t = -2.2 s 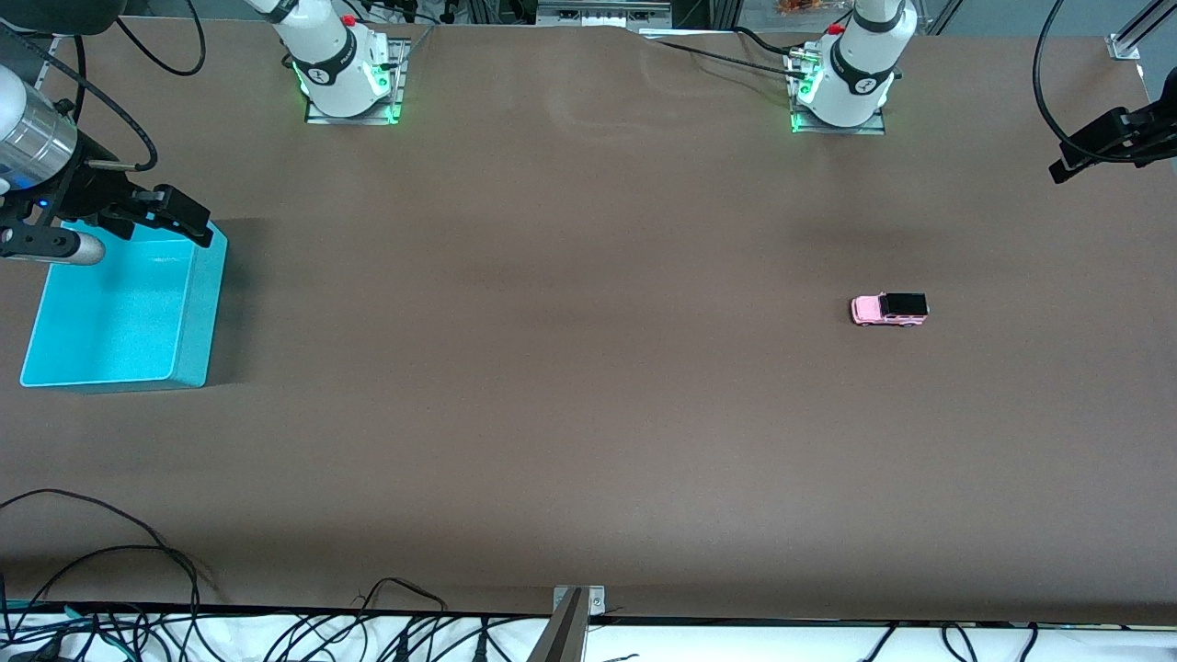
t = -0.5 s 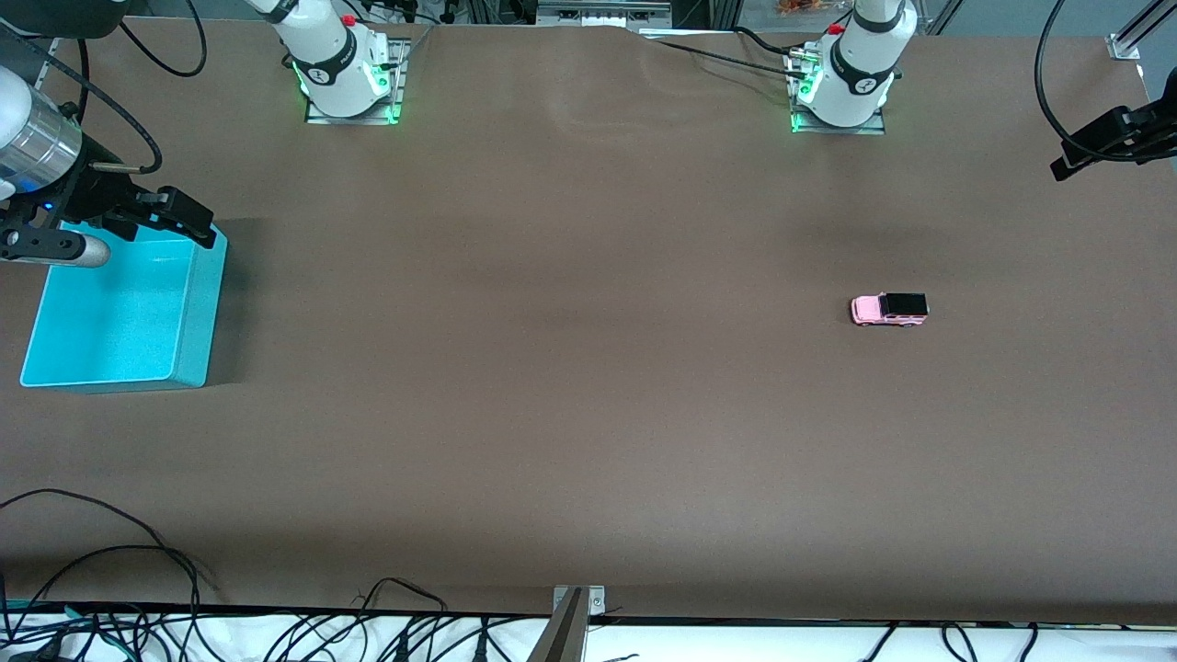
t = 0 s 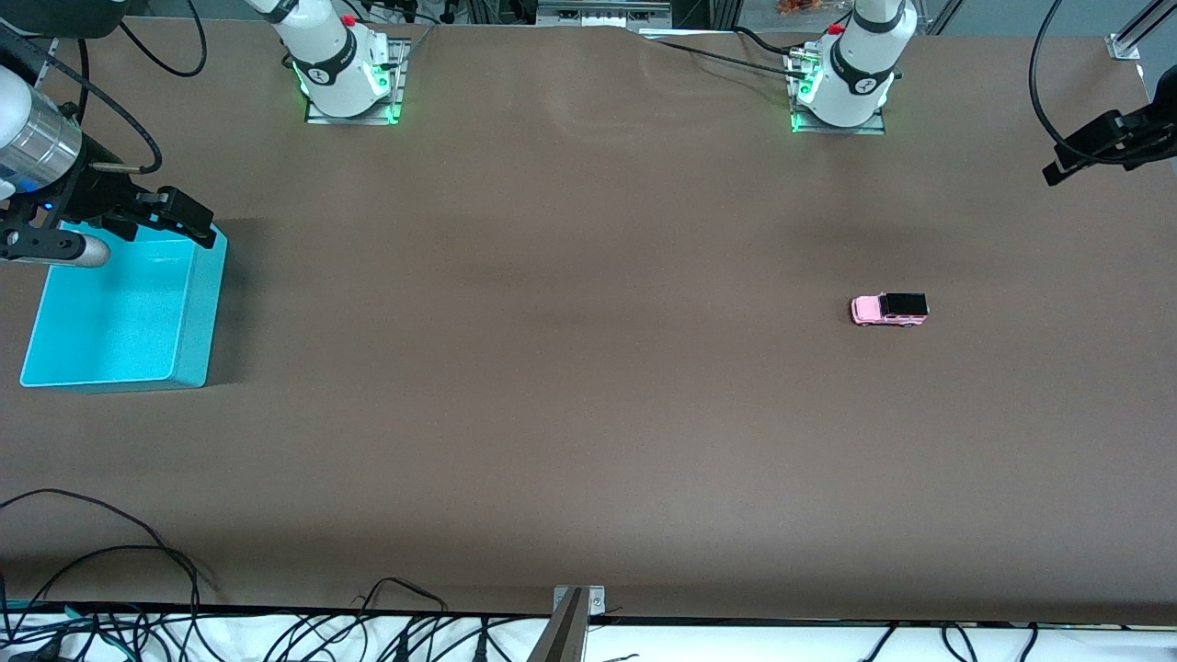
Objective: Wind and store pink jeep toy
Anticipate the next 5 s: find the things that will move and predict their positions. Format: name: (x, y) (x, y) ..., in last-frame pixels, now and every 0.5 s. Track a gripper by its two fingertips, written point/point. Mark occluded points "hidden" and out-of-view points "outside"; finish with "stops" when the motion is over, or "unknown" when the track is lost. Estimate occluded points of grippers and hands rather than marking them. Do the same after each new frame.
robot's left gripper: (1049, 177)/(1119, 164) (1008, 225)/(1067, 212) (974, 239)/(1029, 225) (943, 272)/(994, 260) (911, 282)/(959, 275) (894, 278)/(941, 290) (899, 277)/(934, 313) (905, 288)/(923, 331) (901, 295)/(912, 337) (899, 308)/(902, 332) (899, 309)/(904, 333)

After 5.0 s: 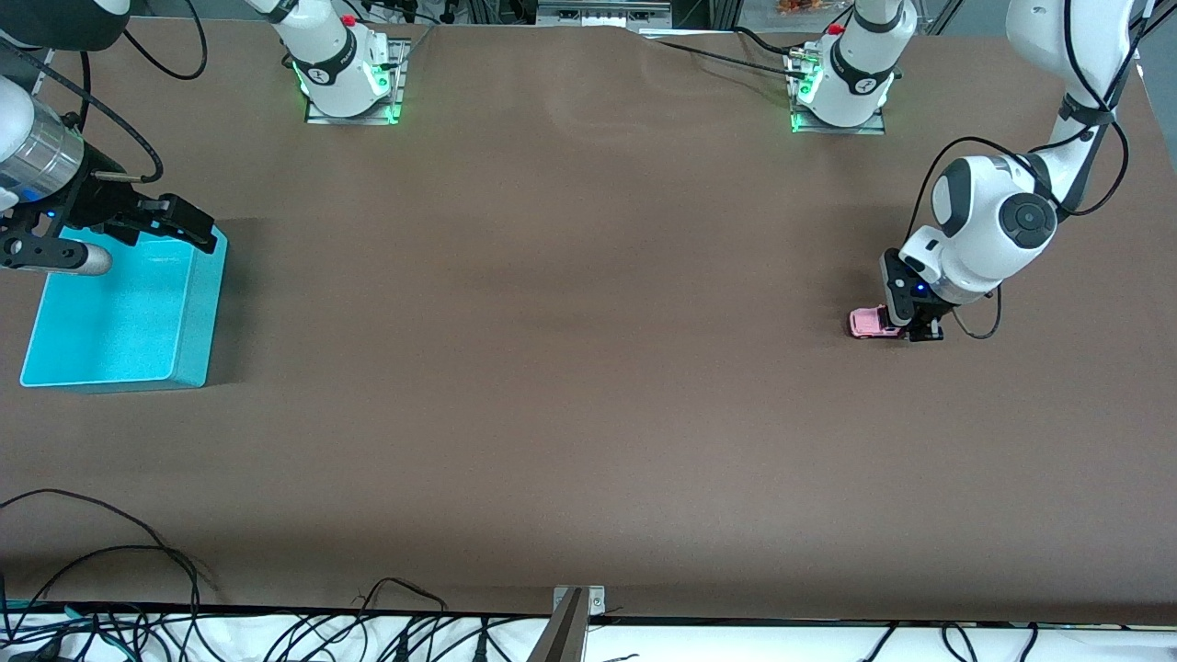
pink toy jeep: (888, 322) (883, 318) (887, 318) (908, 317) (939, 315) (964, 312) (980, 305) (988, 299) (959, 297) (930, 295) (872, 293)
robot's left gripper: (899, 309)/(904, 333) (893, 306)/(899, 329) (895, 306)/(900, 329) (917, 306)/(922, 329) (948, 304)/(954, 328) (984, 297)/(990, 320) (1006, 286)/(1011, 309) (1006, 286)/(1011, 309) (1005, 285)/(1011, 310) (1003, 273)/(1011, 315) (1003, 273)/(1011, 315)

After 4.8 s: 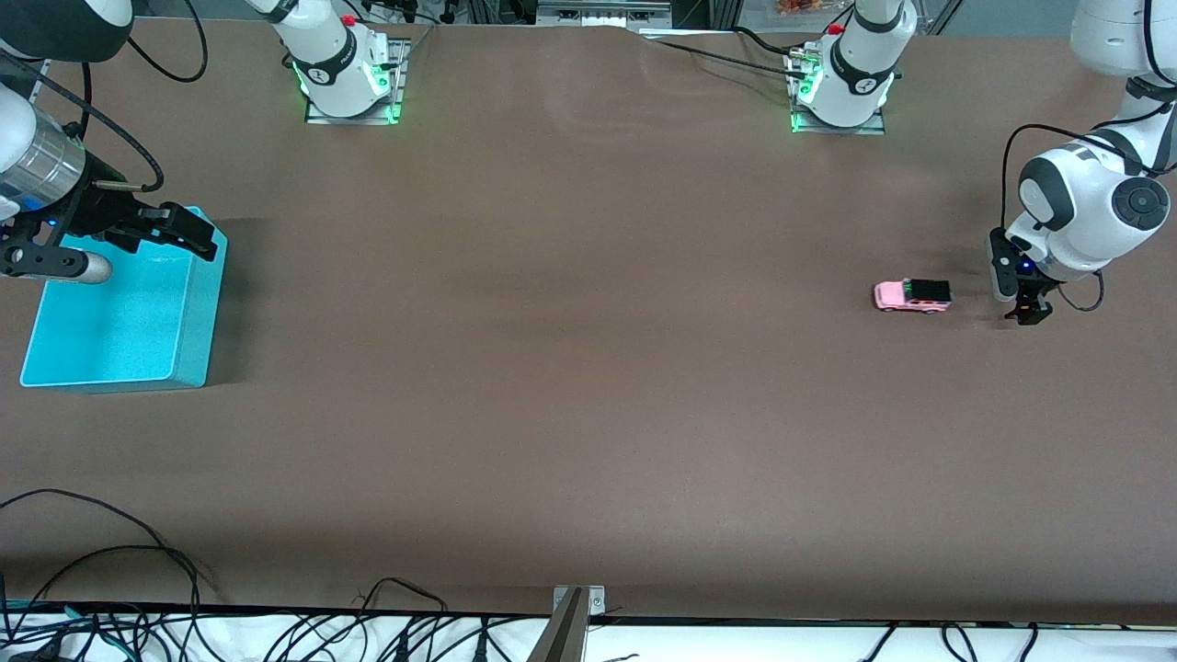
pink toy jeep: (912, 294) (809, 291) (673, 285) (527, 276) (398, 267) (337, 262) (293, 258) (267, 256) stops
robot's left gripper: (1003, 273)/(1011, 315) (1006, 277)/(1014, 319) (1016, 283)/(1027, 326) (1042, 281)/(1058, 326) (1051, 277)/(1068, 322) (1061, 272)/(1079, 321) (1067, 256)/(1100, 307) (1083, 234)/(1129, 285) (1119, 206)/outside (1116, 195)/outside (1089, 187)/(1159, 231)
robot's right gripper: (139, 247)/(209, 254) (139, 247)/(209, 254) (139, 247)/(209, 254) (139, 247)/(209, 254) (147, 249)/(217, 255) (149, 253)/(219, 258) (167, 242)/(232, 260) (190, 225)/(246, 252) (245, 211)/(285, 245) (255, 213)/(278, 252) (263, 227)/(276, 267)

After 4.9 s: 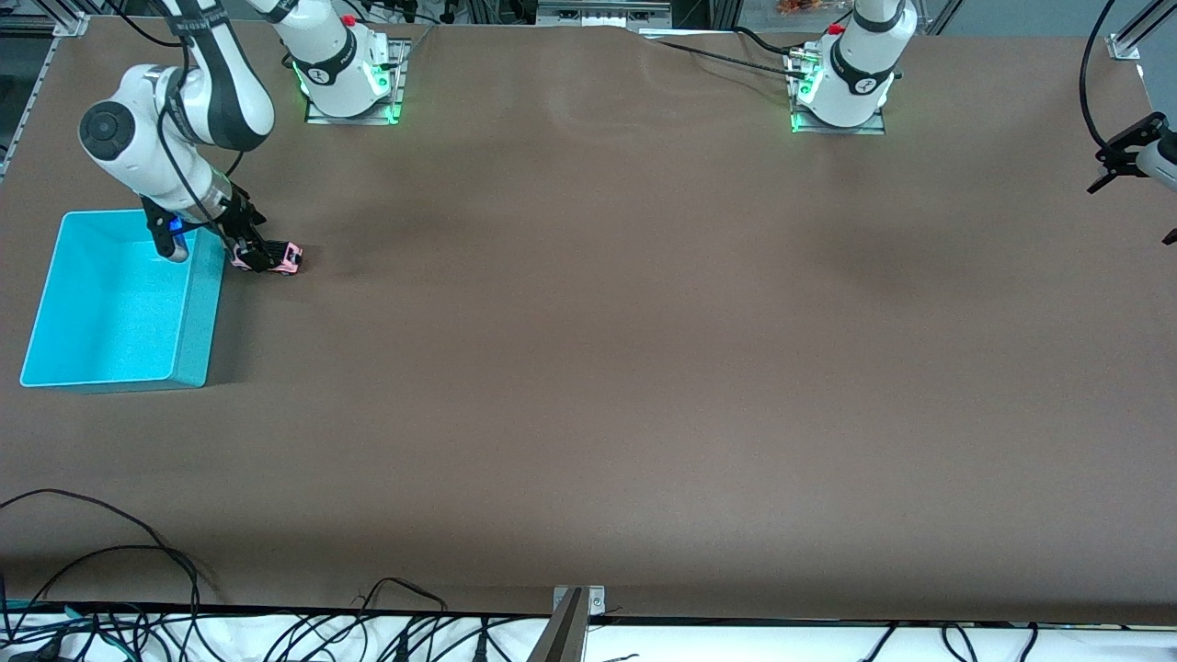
pink toy jeep: (267, 256) (267, 256) (267, 256) (264, 261) (230, 263) (147, 259) (114, 273) (133, 288) (143, 288) stops
robot's left gripper: (1096, 189)/(1165, 235) (1066, 179)/(1145, 212) (1039, 178)/(1121, 192) (1026, 179)/(1106, 181) (1029, 179)/(1106, 180) (1014, 177)/(1092, 181) stops
robot's right gripper: (260, 224)/(274, 264) (264, 231)/(272, 271) (265, 234)/(270, 271) (265, 247)/(267, 268) (239, 250)/(241, 274) (144, 240)/(145, 266) (113, 259)/(116, 283) (146, 274)/(146, 297) (146, 264)/(147, 308) (124, 262)/(130, 310) (68, 244)/(89, 296)

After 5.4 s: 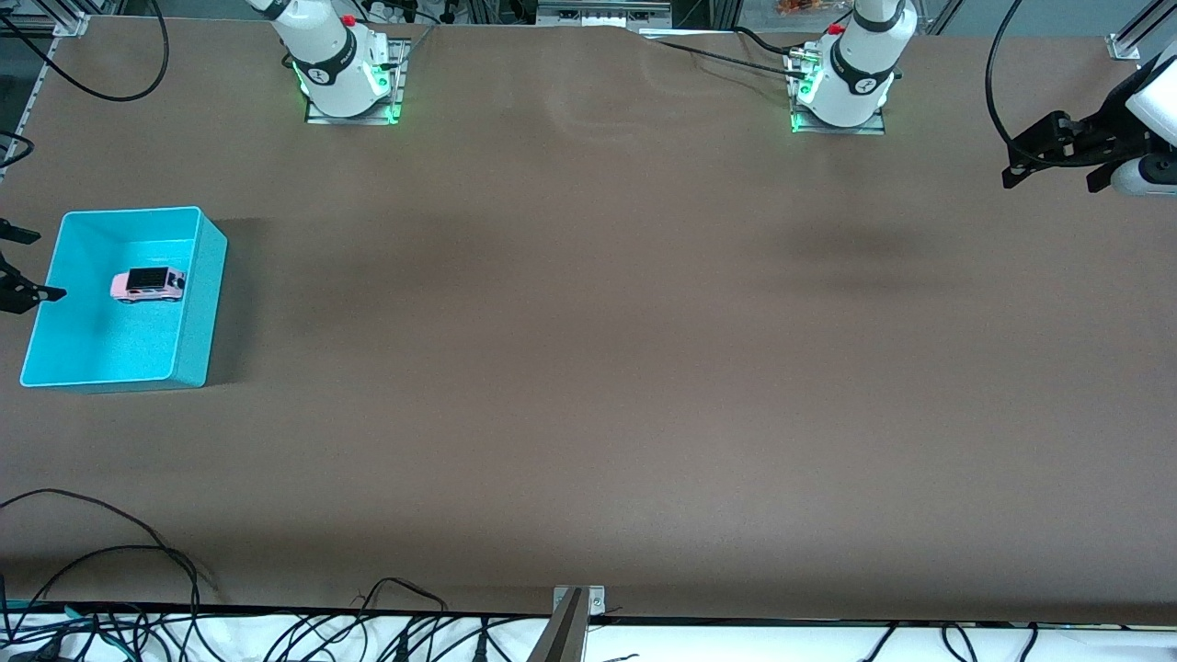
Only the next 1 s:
robot's right gripper: (39, 241)/(63, 293) (31, 262)/(69, 310) (74, 255)/(138, 280)

